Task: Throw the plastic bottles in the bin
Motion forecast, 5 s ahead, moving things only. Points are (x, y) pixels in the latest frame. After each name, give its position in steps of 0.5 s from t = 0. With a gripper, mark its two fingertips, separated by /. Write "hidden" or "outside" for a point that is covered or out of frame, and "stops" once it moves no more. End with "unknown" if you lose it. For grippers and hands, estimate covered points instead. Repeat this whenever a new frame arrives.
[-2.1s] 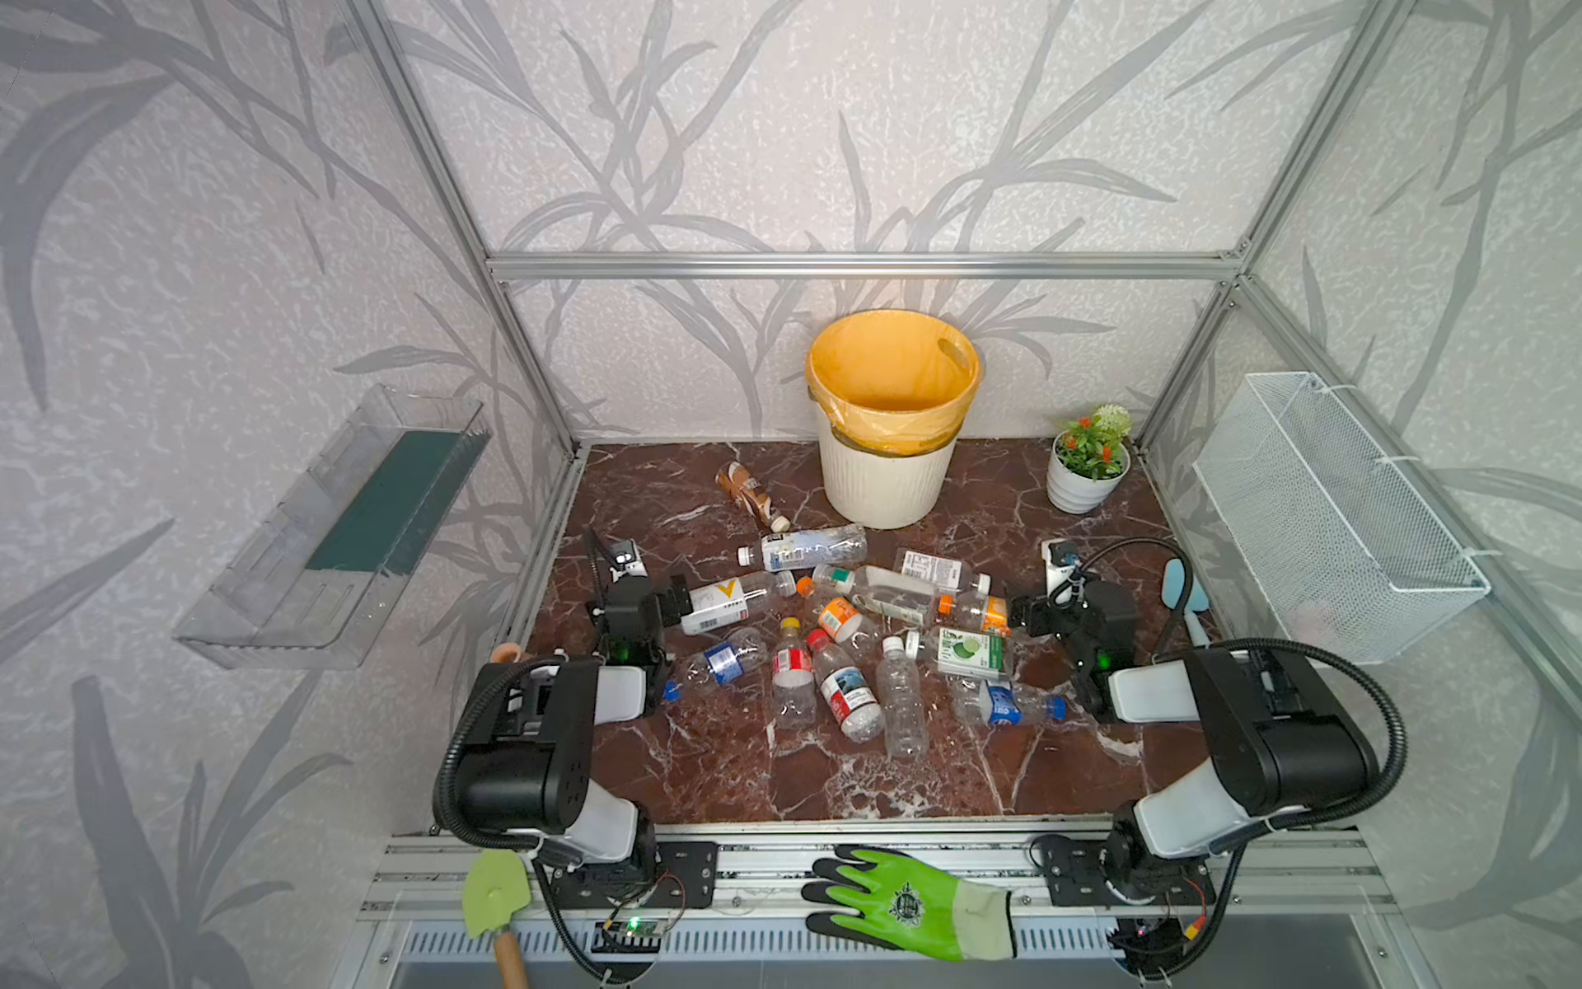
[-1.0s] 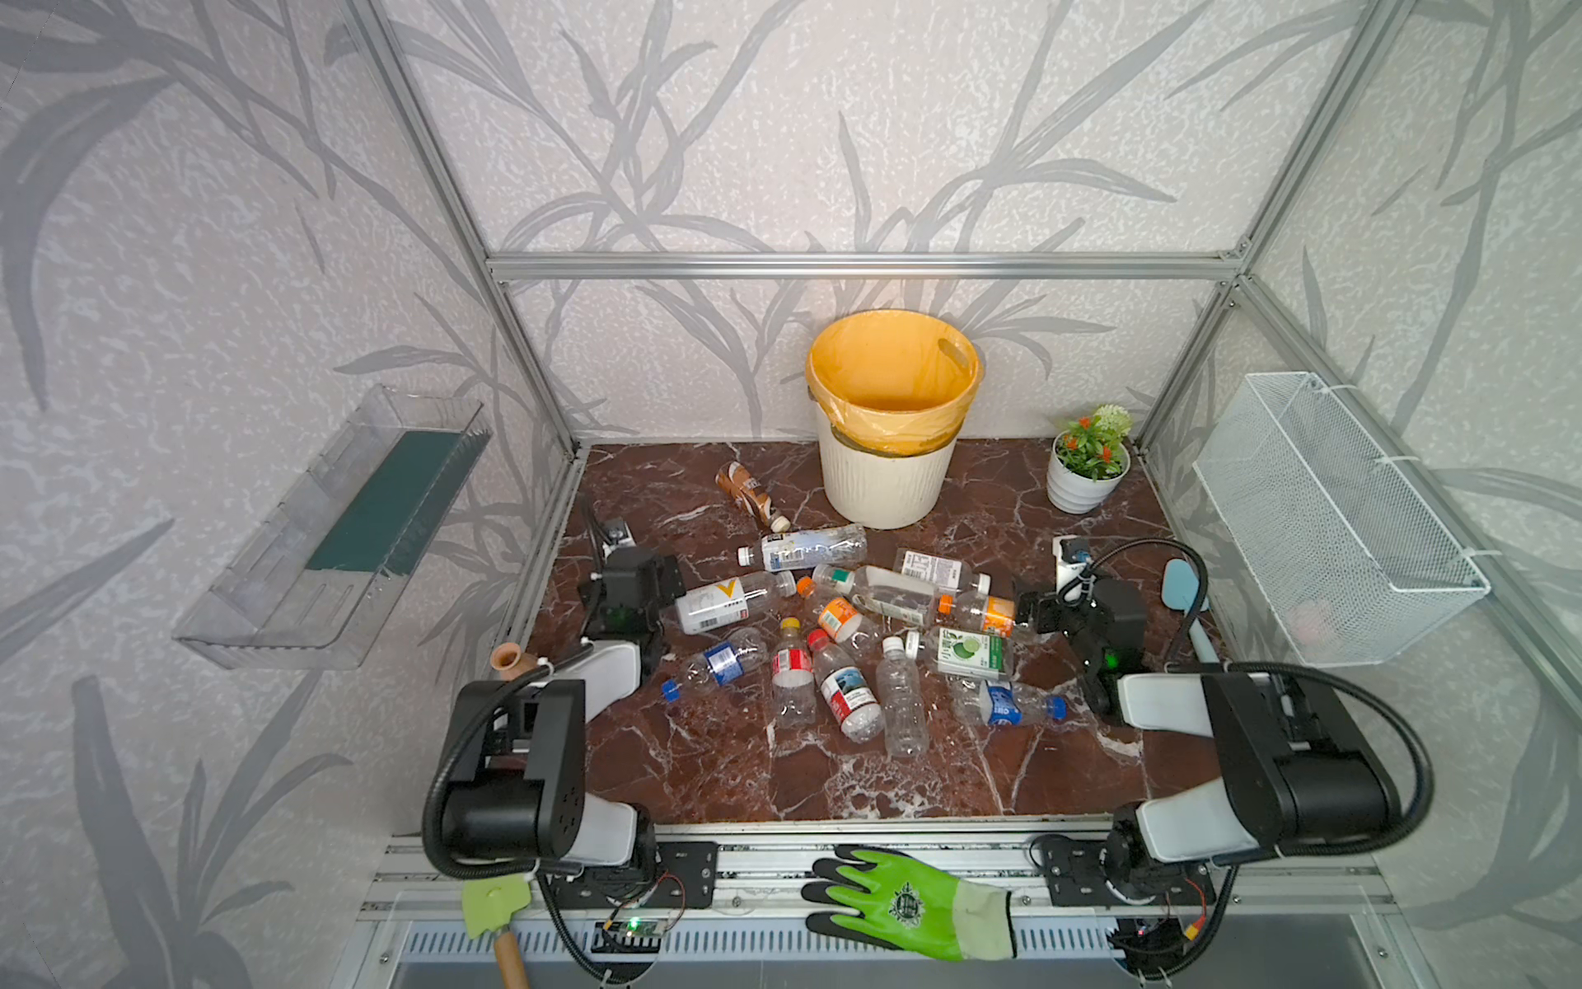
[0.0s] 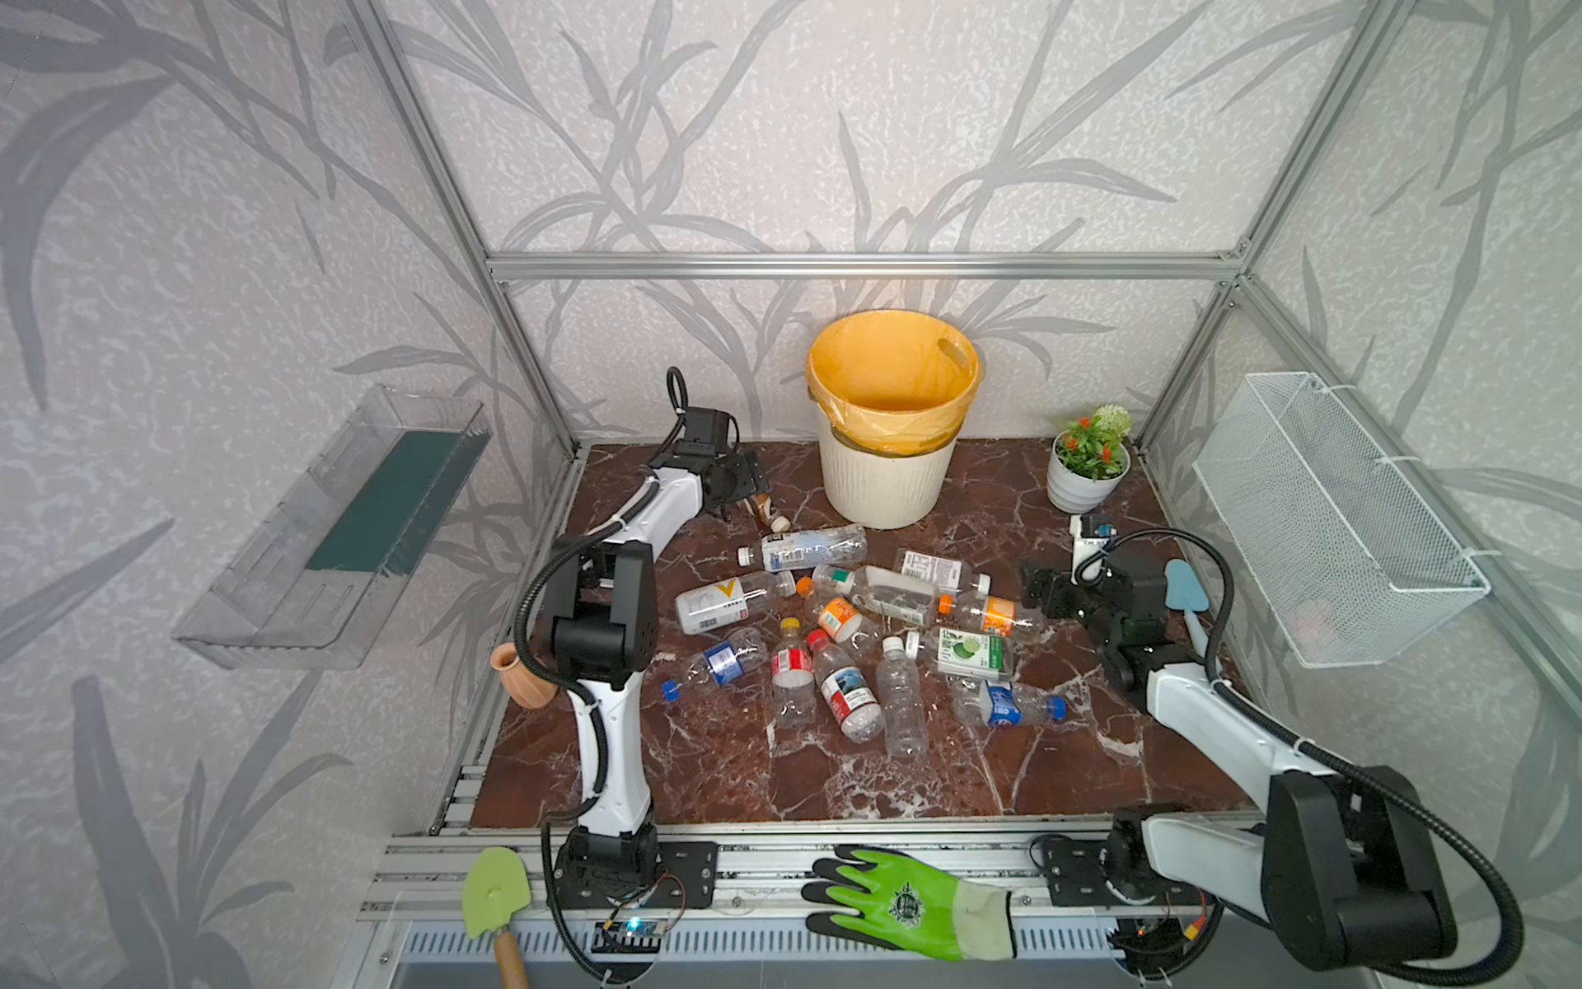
brown drink bottle: (754, 497) (750, 498) (740, 493) (721, 437) (754, 326) (821, 262) hidden hidden hidden hidden hidden
robot's left gripper: (721, 488)/(764, 470) (728, 499)/(769, 478) (739, 502)/(760, 488) (717, 438)/(738, 424) (695, 291)/(724, 282) (837, 319)/(897, 318) (733, 351)/(804, 344) (627, 510)/(685, 478) (601, 570)/(651, 526) (592, 581)/(640, 535) (593, 584)/(640, 539)
robot's right gripper: (1020, 562)/(1075, 562) (1023, 563)/(1079, 563) (1030, 561)/(1087, 561) (1035, 556)/(1093, 556) (1040, 552)/(1100, 552) (1044, 554)/(1105, 554) (1045, 558)/(1105, 558) (976, 569)/(1027, 550) (901, 601)/(928, 559) (887, 618)/(904, 576) (882, 617)/(897, 576)

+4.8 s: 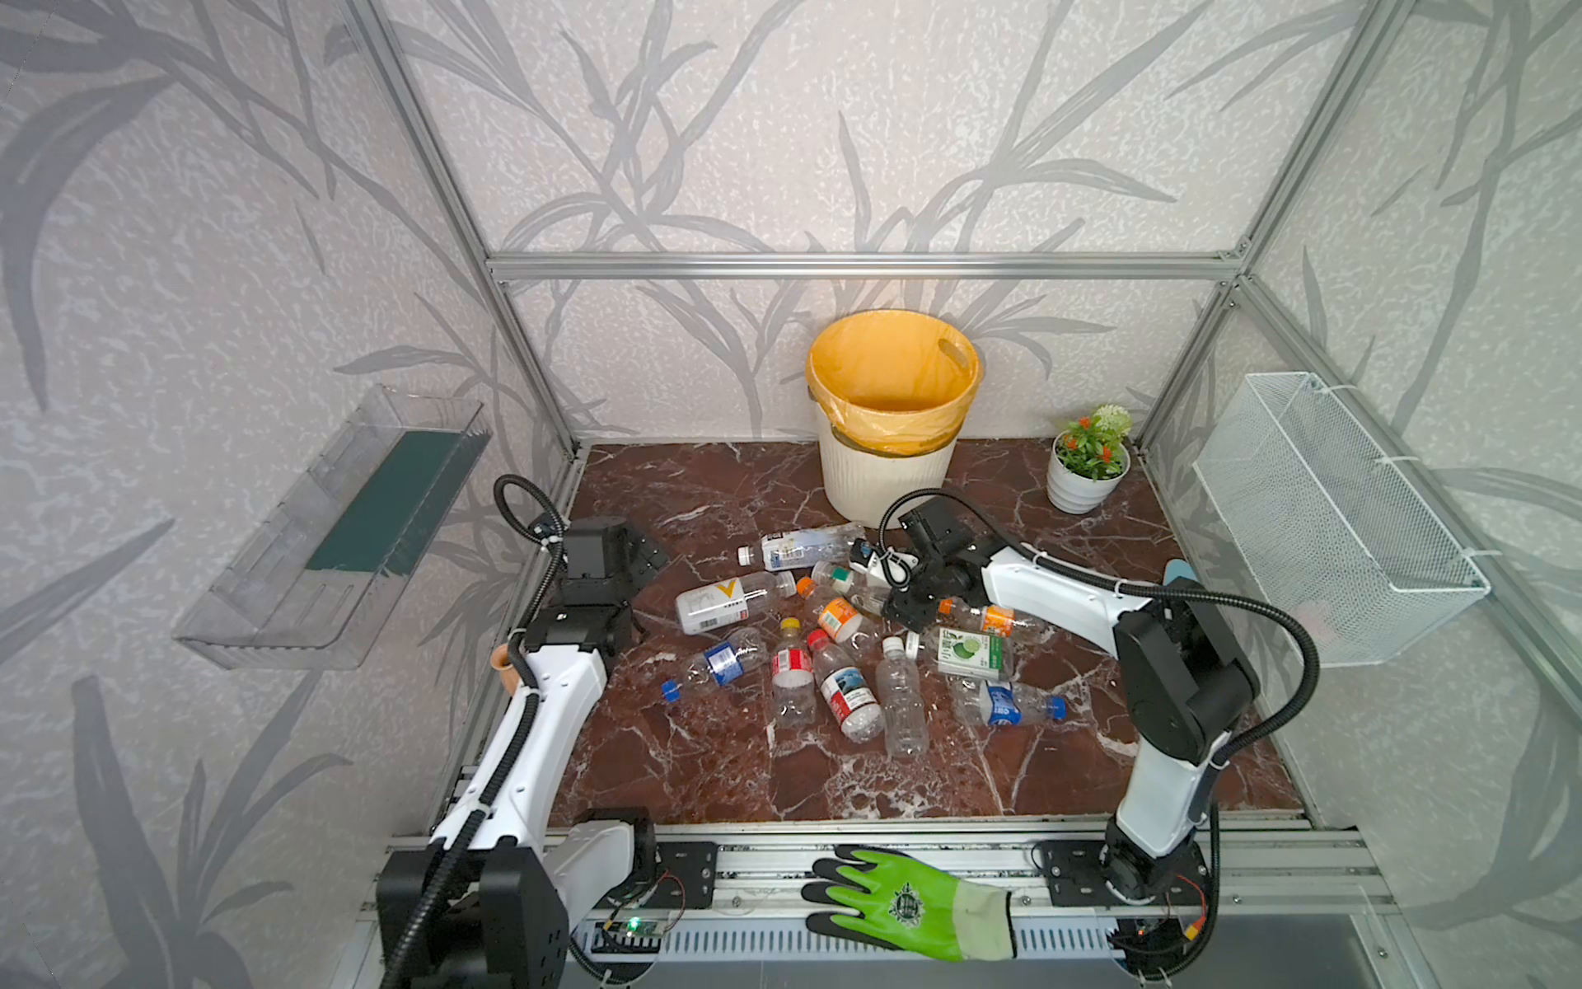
square clear bottle with green neck band: (882, 591) (879, 596) (874, 582) (881, 539) (987, 407) (905, 343) hidden hidden hidden hidden hidden
robot's left gripper: (593, 584)/(641, 539) (592, 586)/(640, 540) (592, 588)/(639, 542) (592, 588)/(639, 542) (593, 593)/(641, 548) (601, 589)/(653, 549) (592, 585)/(648, 547) (631, 603)/(687, 566) (665, 626)/(706, 578) (688, 627)/(723, 579) (699, 617)/(729, 569)
robot's right gripper: (883, 616)/(899, 576) (882, 622)/(896, 583) (884, 612)/(895, 583) (890, 577)/(908, 548) (972, 450)/(1009, 430) (895, 345)/(943, 324) (964, 349)/(1034, 325) (996, 488)/(1062, 474) (1006, 555)/(1068, 555) (1018, 550)/(1081, 554) (1023, 550)/(1087, 555)

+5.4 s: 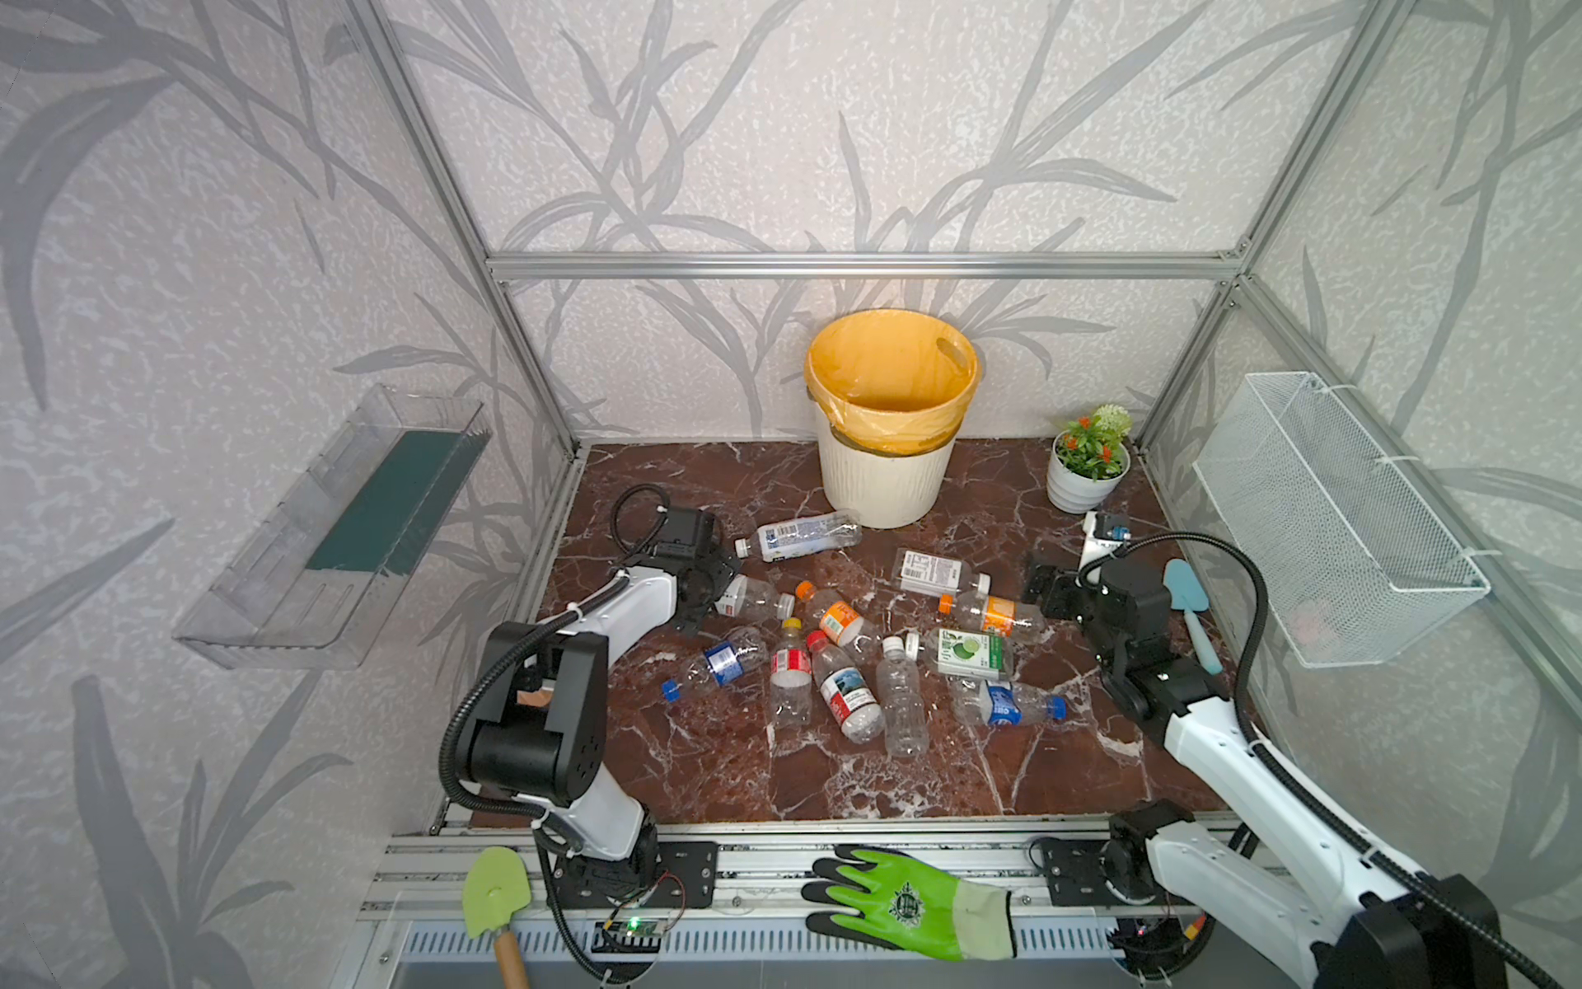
bottle with white and yellow label: (734, 596) (728, 601) (715, 590) (647, 494) (731, 359) hidden hidden hidden hidden hidden hidden
robot's left gripper: (700, 613)/(729, 567) (703, 616)/(728, 577) (697, 604)/(714, 570) (636, 527)/(655, 494) (668, 328)/(696, 305) (810, 306)/(863, 287) (760, 303)/(824, 293) (755, 440)/(814, 447) (776, 488)/(821, 509) (796, 509)/(833, 536) (793, 525)/(823, 547)

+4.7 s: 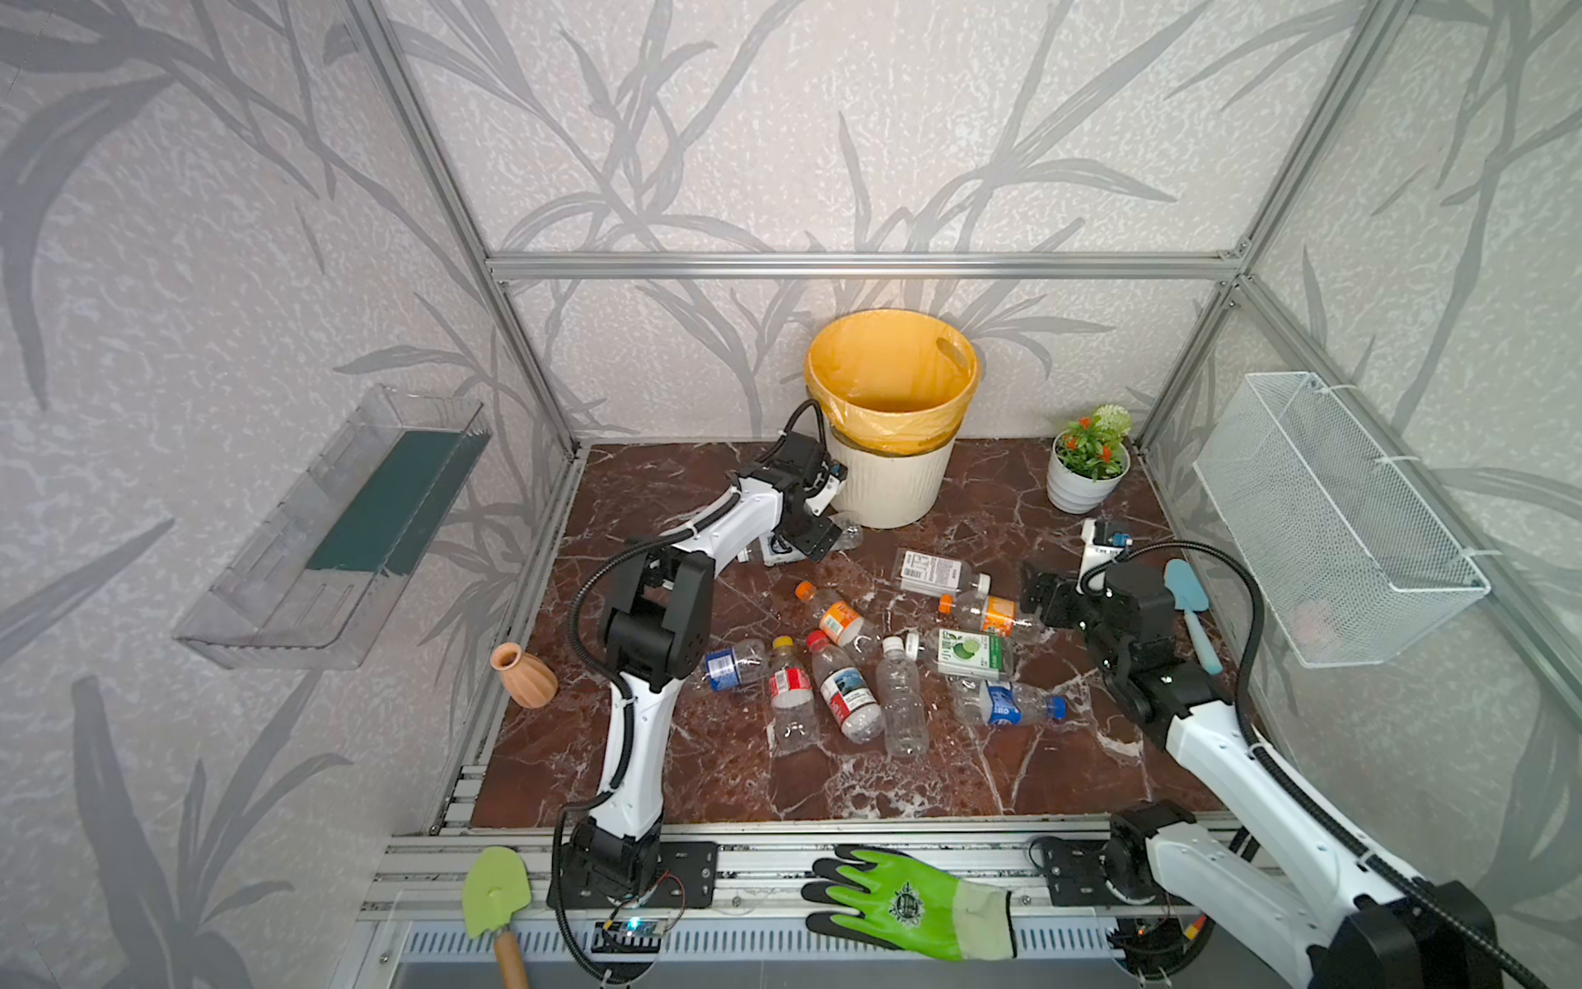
clear bottle with pale blue label: (803, 541) (796, 549) (773, 475) (761, 337) (851, 295) hidden hidden hidden hidden hidden hidden
robot's left gripper: (797, 516)/(832, 542) (789, 530)/(815, 550) (743, 513)/(772, 520) (676, 365)/(710, 360) (828, 263)/(878, 257) (813, 304)/(873, 295) (789, 383)/(848, 378) (729, 448)/(789, 437) (687, 499)/(745, 481) (680, 519)/(738, 499) (674, 526)/(731, 506)
robot's right gripper: (1025, 563)/(1084, 569) (1026, 563)/(1084, 569) (1024, 563)/(1083, 569) (1024, 560)/(1082, 567) (1026, 555)/(1084, 563) (1029, 556)/(1088, 564) (1021, 562)/(1078, 569) (987, 568)/(1039, 562) (980, 622)/(1032, 615) (966, 653)/(1017, 657) (934, 655)/(981, 660)

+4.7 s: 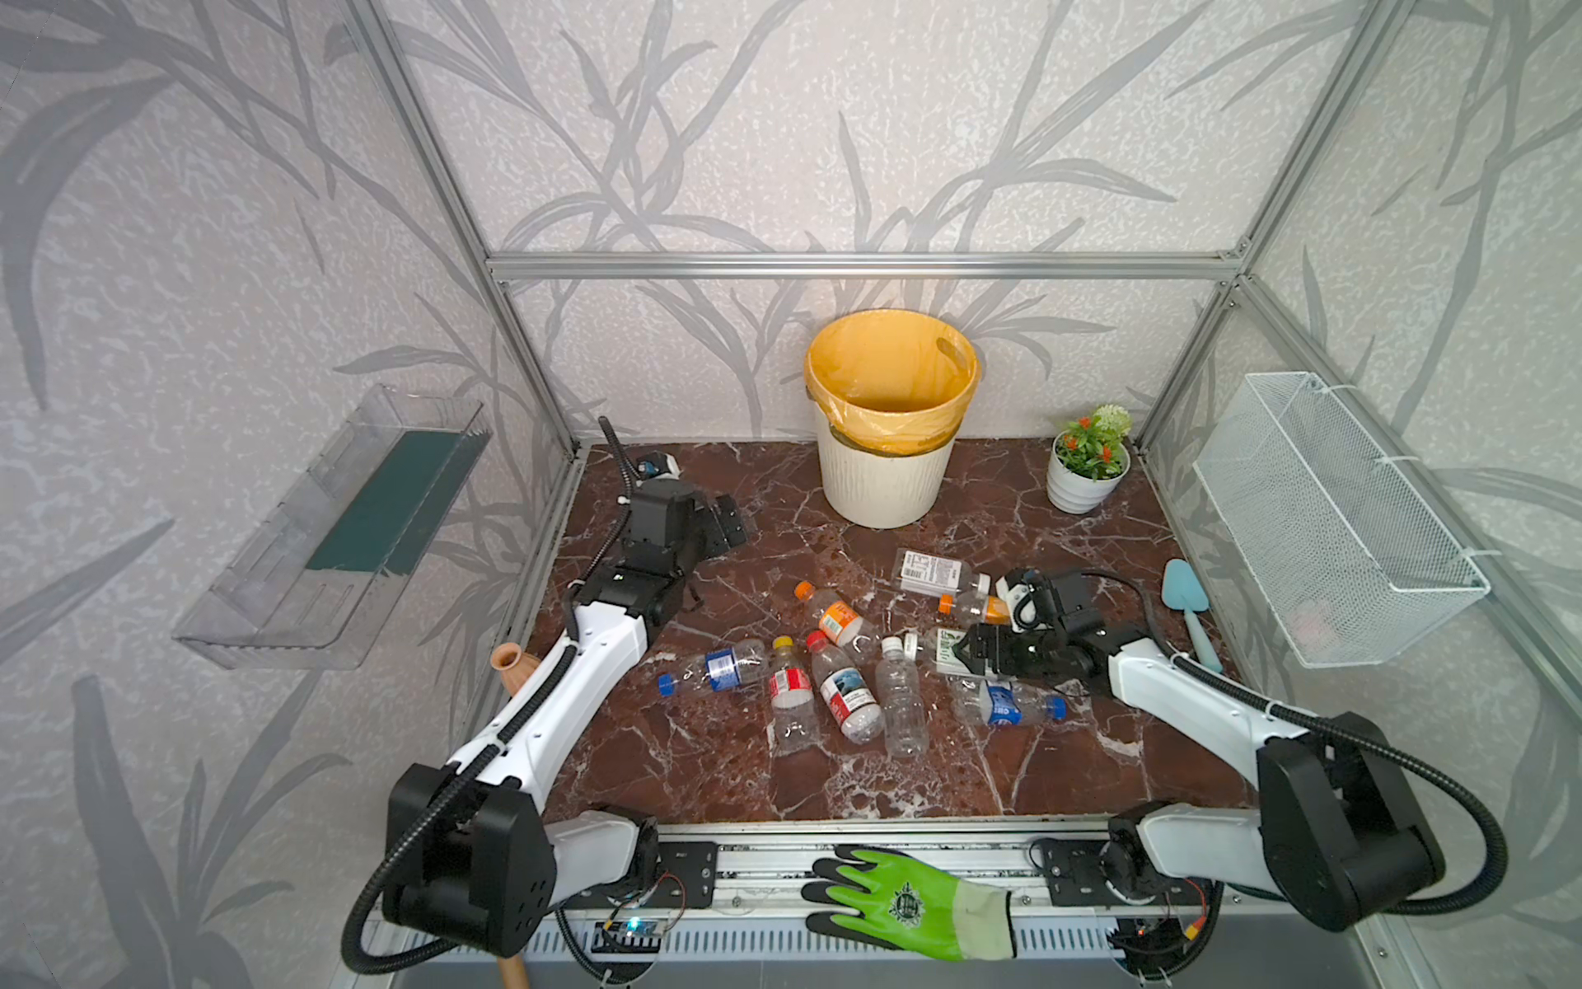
bottle with green lime label: (959, 650) (940, 648) (932, 648) (932, 648) (932, 646) (932, 643) (932, 640) (931, 637) (936, 584) (938, 494) (916, 451)
robot's left gripper: (677, 523)/(734, 503) (672, 529)/(730, 509) (667, 540)/(726, 520) (664, 543)/(722, 523) (661, 549)/(720, 528) (657, 551)/(716, 529) (655, 551)/(713, 529) (653, 553)/(712, 530) (651, 554)/(709, 530) (646, 568)/(703, 542) (651, 569)/(708, 544)
robot's right gripper: (955, 653)/(1004, 658) (931, 650)/(979, 652) (923, 630)/(969, 598) (922, 651)/(950, 604) (922, 666)/(944, 619) (922, 663)/(940, 622) (917, 664)/(937, 620) (917, 662)/(934, 627) (909, 618)/(931, 585) (971, 440)/(1018, 419) (897, 296)/(945, 284)

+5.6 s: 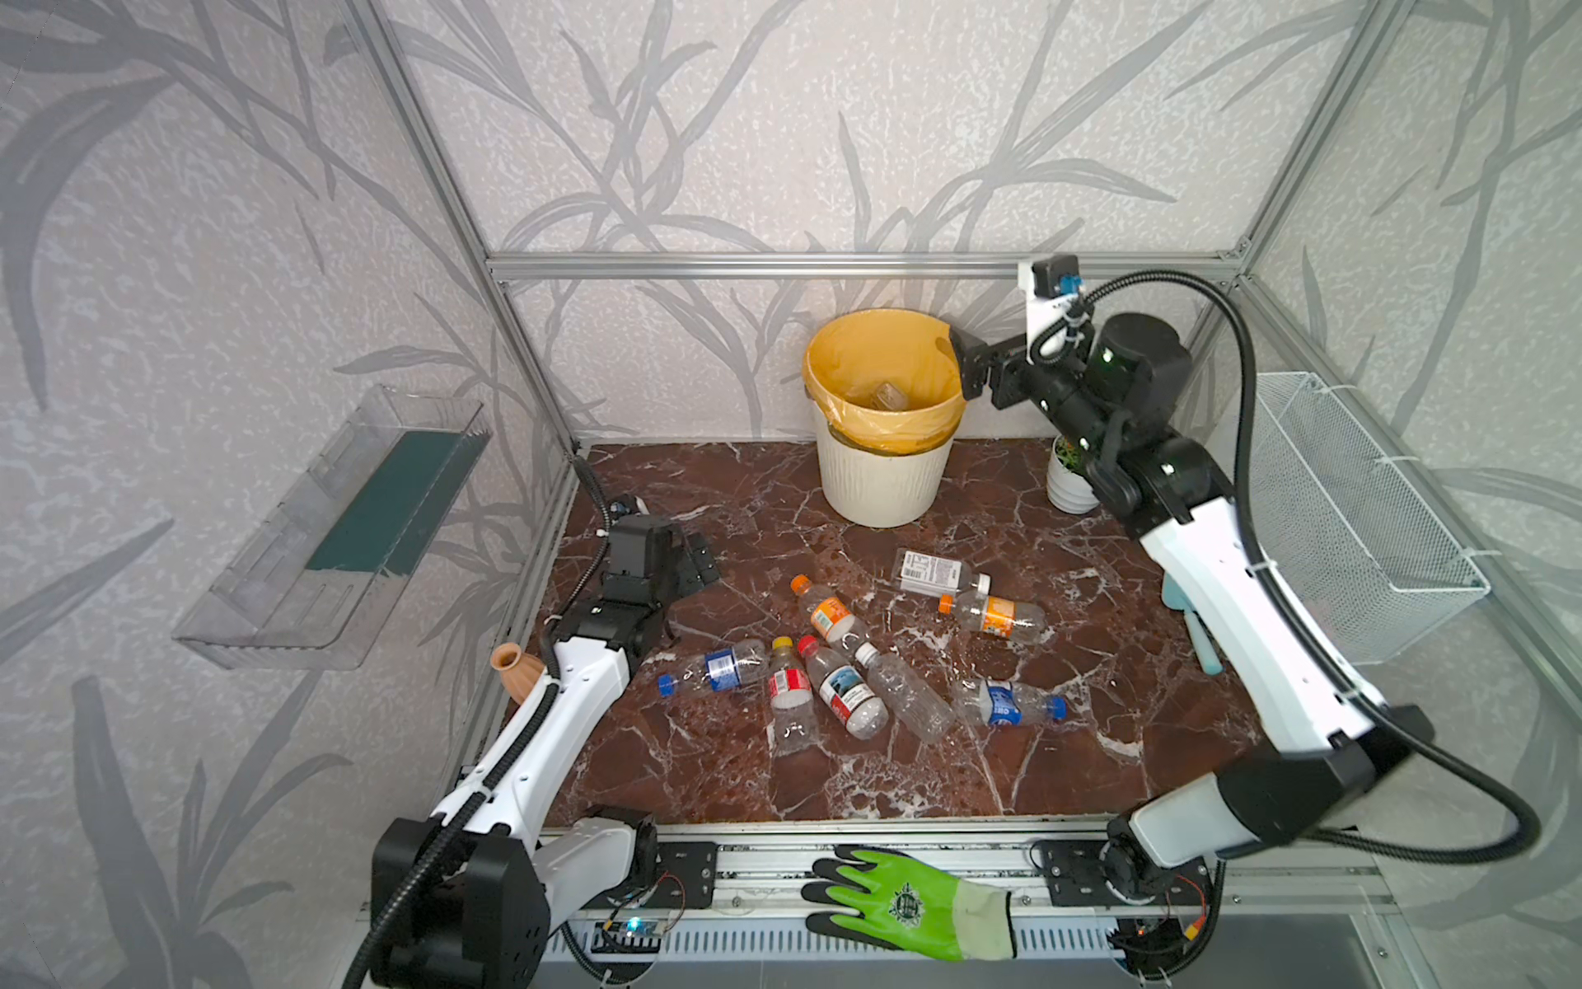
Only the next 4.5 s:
square bottle with white label: (939, 576) (939, 576) (939, 576) (939, 576) (938, 578) (934, 569) (945, 531) (985, 463) (1038, 346) (917, 387)
robot's right gripper: (952, 331)/(1027, 303) (935, 557)/(980, 519) (915, 575)/(950, 535) (913, 590)/(940, 549) (912, 596)/(934, 560) (911, 589)/(929, 561) (916, 542)/(942, 516) (954, 472)/(992, 449) (1011, 344)/(1060, 331) (897, 349)/(951, 341)

